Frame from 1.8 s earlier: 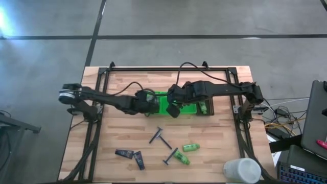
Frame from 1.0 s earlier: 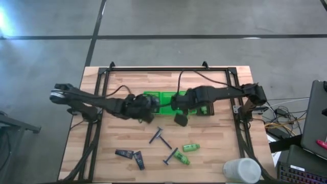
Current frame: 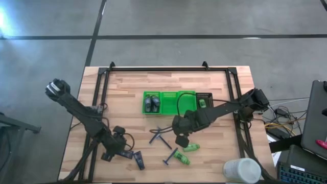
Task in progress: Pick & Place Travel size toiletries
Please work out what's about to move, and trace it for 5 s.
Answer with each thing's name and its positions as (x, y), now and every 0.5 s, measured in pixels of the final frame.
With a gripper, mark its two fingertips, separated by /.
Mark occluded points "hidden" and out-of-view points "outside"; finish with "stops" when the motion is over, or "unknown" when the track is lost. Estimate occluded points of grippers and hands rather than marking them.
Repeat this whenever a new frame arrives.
dark blue tube: (124, 154) (124, 154) (131, 144) (138, 134) (147, 120) (153, 113) (153, 112) (151, 111) (151, 110) (153, 118) (153, 119)
robot's left gripper: (121, 146)/(117, 154) (121, 147)/(117, 155) (121, 148)/(119, 153) (132, 131)/(132, 136) (141, 117)/(142, 122) (148, 112)/(149, 117) (149, 111)/(150, 116) (146, 109)/(147, 114) (147, 109)/(148, 114) (141, 106)/(144, 115) (145, 120)/(147, 128)
robot's right gripper: (178, 138)/(183, 126) (180, 138)/(184, 126) (180, 138)/(184, 125) (166, 138)/(173, 130) (159, 129)/(167, 124) (158, 118)/(166, 116) (156, 116)/(163, 114) (156, 110)/(159, 109) (157, 111)/(159, 110) (164, 106)/(164, 106) (167, 119)/(169, 117)

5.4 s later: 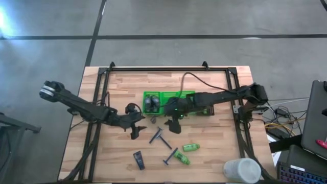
robot's left gripper: (145, 118)/(146, 127) (149, 115)/(152, 123) (151, 113)/(154, 120) (150, 112)/(153, 117) (150, 116)/(153, 120) (152, 117)/(152, 117) (157, 115)/(157, 115) (164, 99)/(164, 99) (170, 96)/(170, 96) (168, 94)/(168, 97) (167, 89)/(168, 95)
robot's right gripper: (164, 124)/(164, 117) (178, 110)/(179, 103) (193, 106)/(196, 101) (194, 108)/(197, 102) (193, 108)/(196, 101) (193, 108)/(196, 102) (194, 107)/(196, 102) (199, 98)/(203, 94) stops

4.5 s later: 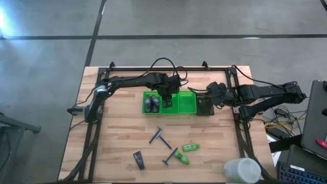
dark blue tube: (139, 160) (139, 160) (139, 160) (139, 160) (139, 160) (139, 160) (149, 156) (151, 154) (152, 153) (153, 152) (154, 152)
robot's left gripper: (168, 94)/(168, 97) (167, 89)/(168, 95) (141, 124)/(140, 131) (133, 150)/(134, 156) (126, 159)/(124, 165) (132, 164)/(130, 169) (144, 150)/(143, 155) (125, 155)/(124, 159) (130, 152)/(130, 157) (140, 155)/(142, 159) (145, 153)/(151, 161)
robot's right gripper: (199, 98)/(203, 94) (199, 98)/(203, 95) (199, 101)/(203, 97) (183, 124)/(186, 118) (163, 142)/(168, 137) (150, 154)/(155, 149) (156, 152)/(163, 146) (157, 160)/(156, 151) (164, 148)/(164, 139) (173, 148)/(172, 140) (184, 147)/(185, 136)

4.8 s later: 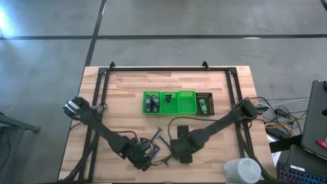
dark blue tube: (154, 152) (154, 152) (154, 152) (154, 152) (154, 152) (155, 149) (157, 137) (159, 132) (160, 128) (160, 125) (160, 122)
robot's left gripper: (145, 153)/(150, 161) (147, 153)/(152, 160) (144, 152)/(148, 158) (144, 148)/(145, 153) (148, 148)/(149, 153) (148, 146)/(148, 151) (150, 137)/(152, 141) (153, 131)/(156, 135) (155, 126)/(158, 131) (155, 123)/(158, 127) (155, 123)/(158, 127)
robot's right gripper: (180, 149)/(179, 139) (188, 143)/(190, 132) (188, 142)/(190, 132) (187, 139)/(190, 131) (187, 140)/(190, 131) (184, 146)/(187, 138) (171, 135)/(176, 130) (168, 132)/(172, 129) (165, 127)/(169, 123) (166, 121)/(169, 119) (167, 120)/(168, 119)

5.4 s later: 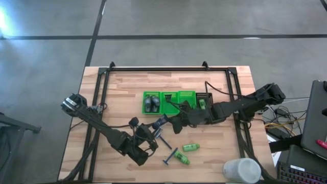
dark blue tube: (160, 122) (160, 122) (163, 125) (165, 126) (166, 125) (166, 123) (166, 121) (166, 122) (167, 116) (168, 105) (170, 101)
robot's left gripper: (155, 123)/(158, 127) (155, 123)/(159, 127) (153, 126)/(158, 135) (156, 121)/(157, 128) (163, 115)/(162, 121) (164, 113)/(163, 118) (167, 116)/(166, 120) (168, 117)/(167, 119) (168, 116)/(168, 116) (170, 103)/(170, 103) (171, 95)/(171, 95)
robot's right gripper: (167, 120)/(167, 119) (167, 120)/(167, 120) (169, 120)/(169, 120) (170, 124)/(170, 124) (171, 121)/(171, 121) (171, 118)/(171, 118) (171, 118)/(171, 118) (171, 118)/(171, 118) (172, 117)/(172, 115) (182, 100)/(188, 92) (185, 95)/(193, 88)

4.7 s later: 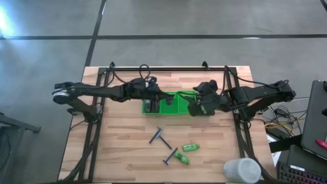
robot's left gripper: (170, 96)/(170, 96) (172, 97)/(172, 97) (171, 100)/(171, 100) (170, 101)/(170, 102) (170, 101)/(170, 102) (170, 100)/(171, 103) (165, 98)/(167, 103) (148, 117)/(150, 122) (142, 131)/(145, 137) stops
robot's right gripper: (186, 96)/(193, 89) (185, 94)/(192, 88) (186, 91)/(193, 86) (186, 91)/(193, 86) (186, 92)/(193, 87) (187, 92)/(193, 87) (187, 93)/(194, 87) (189, 114)/(194, 107) (199, 148)/(199, 138) (193, 155)/(191, 143) (191, 149)/(191, 144)

